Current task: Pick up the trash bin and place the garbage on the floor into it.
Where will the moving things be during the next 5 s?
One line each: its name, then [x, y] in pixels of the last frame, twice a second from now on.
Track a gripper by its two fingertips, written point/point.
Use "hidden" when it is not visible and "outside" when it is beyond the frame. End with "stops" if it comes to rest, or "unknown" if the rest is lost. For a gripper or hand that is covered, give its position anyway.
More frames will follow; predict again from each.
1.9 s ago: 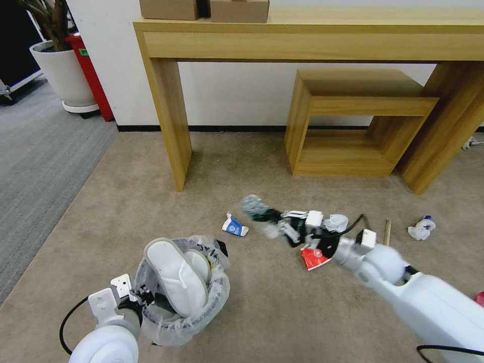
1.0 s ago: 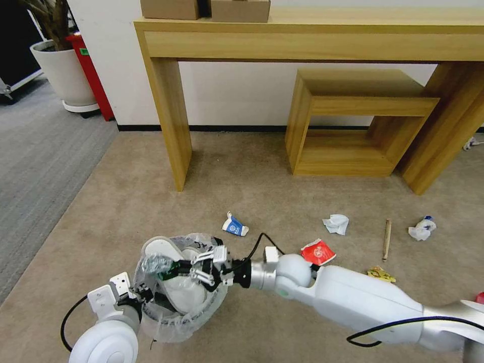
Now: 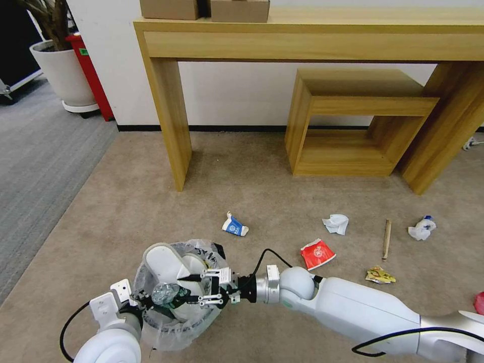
trash bin with plastic liner: [180, 294] [179, 295] [177, 293] [178, 294] [178, 294] [180, 297] [183, 300] [185, 302] [186, 306] stops
clear plastic bottle with green label: [170, 295] [171, 312] [170, 315] [171, 316] [172, 315] [174, 317] [178, 319] [181, 320] [185, 322] [186, 324] [187, 326]
white slipper: [173, 281] [173, 286] [171, 285] [173, 285] [173, 285] [174, 288] [176, 292] [177, 296] [175, 304] [173, 308] [174, 310]
white slipper: [192, 273] [191, 276] [190, 274] [193, 275] [193, 275] [195, 278] [198, 282] [200, 285] [200, 290] [199, 293] [200, 295]
robot's left gripper: [143, 293]/[143, 293] [142, 295]/[142, 295] [136, 291]/[136, 291] [140, 292]/[141, 291] [139, 288]/[139, 288] [143, 296]/[143, 296] [146, 296]/[146, 296] [148, 298]/[148, 298] [149, 300]/[149, 300] [149, 303]/[149, 303] [149, 306]/[149, 306]
robot's right gripper: [180, 281]/[178, 299] [186, 248]/[177, 283] [248, 175]/[225, 193] [325, 171]/[295, 179] [334, 210]/[308, 211] [318, 235]/[293, 233] [315, 236]/[291, 235] [319, 239]/[295, 239] [322, 248]/[298, 248] [313, 248]/[289, 250] [309, 245]/[286, 247]

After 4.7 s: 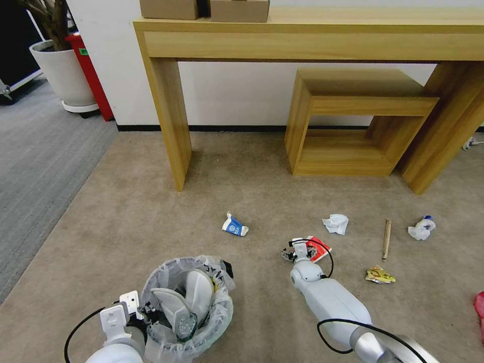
flattened red paper cup: [315, 250] [312, 250] [308, 248] [301, 240] [295, 236] [294, 242] stops
robot's right gripper: [309, 247]/[286, 249] [308, 245]/[286, 247] [308, 245]/[285, 248] [295, 239]/[284, 240] [285, 235]/[285, 235] [269, 213]/[266, 214] [310, 213]/[295, 215] [314, 229]/[290, 231] [305, 235]/[282, 239] [309, 236]/[286, 241] [305, 239]/[286, 244]

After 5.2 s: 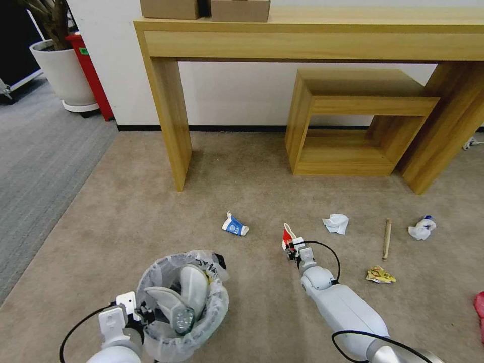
trash bin with plastic liner: [182, 305] [177, 301] [172, 294] [168, 284] [158, 275] [162, 281] [168, 288] [169, 290] [169, 291] [168, 293] [166, 294]
clear plastic bottle with green label: [183, 319] [177, 317] [173, 311] [170, 300] [160, 289] [165, 296] [171, 304] [172, 307] [172, 308] [172, 309] [170, 311]
flattened red paper cup: [293, 240] [292, 239] [284, 218] [243, 192] [178, 231] [173, 263] [173, 271] [172, 269] [170, 264] [169, 264] [168, 270]
white slipper: [168, 305] [163, 301] [158, 294] [153, 284] [143, 275] [147, 283] [152, 290] [154, 293] [154, 294] [153, 295] [150, 297]
white slipper: [194, 290] [189, 286] [186, 280] [182, 269] [173, 259] [178, 265] [183, 272] [184, 274] [183, 275] [182, 277] [181, 279]
robot's left gripper: [144, 305]/[144, 305] [135, 295]/[135, 295] [133, 290]/[133, 290] [131, 281]/[131, 281] [121, 271]/[121, 271] [122, 277]/[122, 277] [129, 284]/[129, 284] [131, 288]/[131, 288] [130, 288]/[130, 288] [127, 289]/[127, 289] [126, 291]/[126, 291]
robot's right gripper: [301, 240]/[287, 244] [293, 241]/[292, 241] [292, 232]/[292, 232] [259, 176]/[259, 176] [186, 222]/[186, 222] [176, 263]/[176, 263] [175, 271]/[175, 271] [171, 268]/[171, 268] [165, 249]/[165, 249] [170, 264]/[170, 264] [169, 273]/[168, 274]

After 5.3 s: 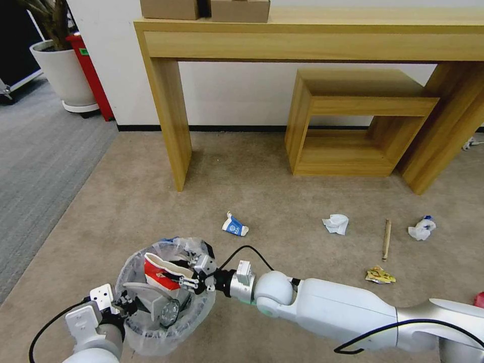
trash bin with plastic liner: [165, 295] [165, 295] [164, 295] [163, 288] [158, 278] [146, 271] [148, 275] [150, 279] [151, 281] stops
clear plastic bottle with green label: [169, 312] [168, 312] [168, 312] [168, 304] [165, 294] [153, 288] [157, 292] [159, 296] [160, 297] stops
flattened red paper cup: [167, 273] [169, 272] [170, 271] [170, 263] [163, 254] [152, 247] [154, 253] [155, 256] [156, 258] stops
crushed blue and white paper cup: [234, 226] [234, 226] [234, 226] [234, 226] [234, 226] [234, 226] [234, 230] [230, 235] [220, 240] [210, 244] [204, 247]
white slipper: [149, 298] [149, 298] [148, 297] [148, 290] [143, 282] [129, 276] [133, 281] [135, 285] [136, 287] stops
white slipper: [180, 280] [180, 280] [180, 280] [180, 273] [175, 263] [163, 256] [166, 261] [167, 265] [168, 266] stops
robot's left gripper: [125, 294]/[125, 293] [126, 295]/[126, 295] [124, 293]/[124, 293] [124, 287]/[125, 287] [119, 279]/[119, 279] [106, 272]/[106, 272] [103, 279]/[104, 279] [108, 283]/[108, 283] [110, 285]/[110, 285] stops
robot's right gripper: [171, 262]/[164, 274] [178, 241]/[160, 268] [184, 193]/[160, 215] [264, 161]/[237, 170] [327, 187]/[298, 186] [357, 201]/[323, 199] [343, 211]/[309, 212] [329, 210]/[296, 214] stops

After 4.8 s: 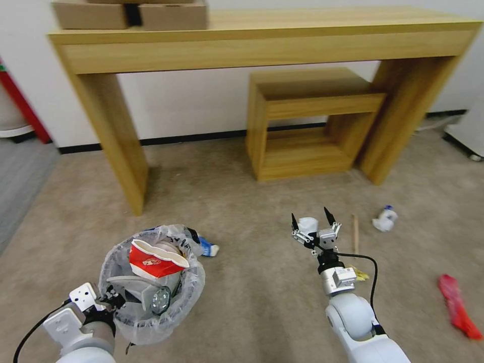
trash bin with plastic liner: [152, 284] [153, 284] [155, 285] [156, 287] [156, 288] [156, 290] stops
clear plastic bottle with green label: [160, 300] [161, 301] [162, 302] [163, 303] [163, 305] [163, 307] stops
flattened red paper cup: [157, 260] [159, 261] [160, 262] [161, 263] [162, 265] [162, 267] stops
crushed blue and white paper cup: [204, 247] hidden hidden hidden [237, 252] [237, 252] [236, 252] [236, 252] [236, 259] [236, 270] [236, 279]
white slipper: [138, 290] [139, 290] [140, 291] [141, 292] [142, 294] [142, 296] stops
white slipper: [169, 268] [171, 269] [172, 270] [172, 271] [172, 273] [173, 275] stops
robot's left gripper: [111, 288]/[111, 288] [113, 288]/[113, 288] [114, 288]/[114, 288] [114, 289]/[114, 289] [114, 291]/[115, 291] [114, 293]/[114, 293] [116, 295]/[117, 295] [117, 295]/[117, 295] [118, 295]/[118, 295] [119, 295]/[119, 295] [116, 292]/[116, 292]
robot's right gripper: [325, 209]/[293, 215] [327, 211]/[294, 216] [325, 213]/[293, 219] [320, 214]/[288, 220] [314, 215]/[283, 221] [323, 211]/[291, 216] [327, 211]/[294, 216] [323, 211]/[290, 215] [314, 212]/[283, 218] [310, 212]/[279, 219] [309, 203]/[278, 211]

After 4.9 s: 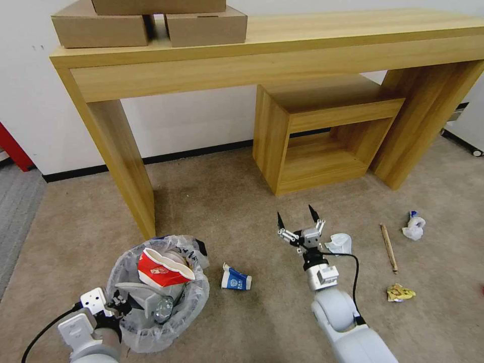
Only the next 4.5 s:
trash bin with plastic liner: [157, 293] [154, 294] [151, 295] [147, 295] [145, 295] [147, 298] stops
clear plastic bottle with green label: [163, 309] [161, 311] [159, 312] [156, 311] [153, 311] [155, 314] stops
flattened red paper cup: [164, 269] [161, 270] [157, 272] [154, 272] [151, 271] [153, 275] stops
crushed blue and white paper cup: [236, 279] [236, 279] [236, 279] [236, 279] [236, 279] [236, 279] [236, 277] [234, 263] [240, 223] [205, 226]
white slipper: [144, 297] [141, 299] [137, 300] [134, 300] [131, 300] [133, 303] stops
white slipper: [175, 278] [172, 279] [168, 280] [165, 280] [162, 280] [164, 283] stops
robot's left gripper: [118, 294]/[119, 293] [111, 293]/[111, 293] [109, 296]/[109, 296] [105, 298]/[105, 298] [103, 300]/[104, 300] stops
robot's right gripper: [310, 208]/[279, 215] [309, 201]/[282, 217] [278, 220]/[260, 241] [258, 247]/[247, 270] [246, 257]/[235, 281] [237, 263]/[227, 286] [240, 265]/[230, 287] [233, 261]/[227, 271] [231, 237]/[230, 238] [203, 218]/[202, 220]

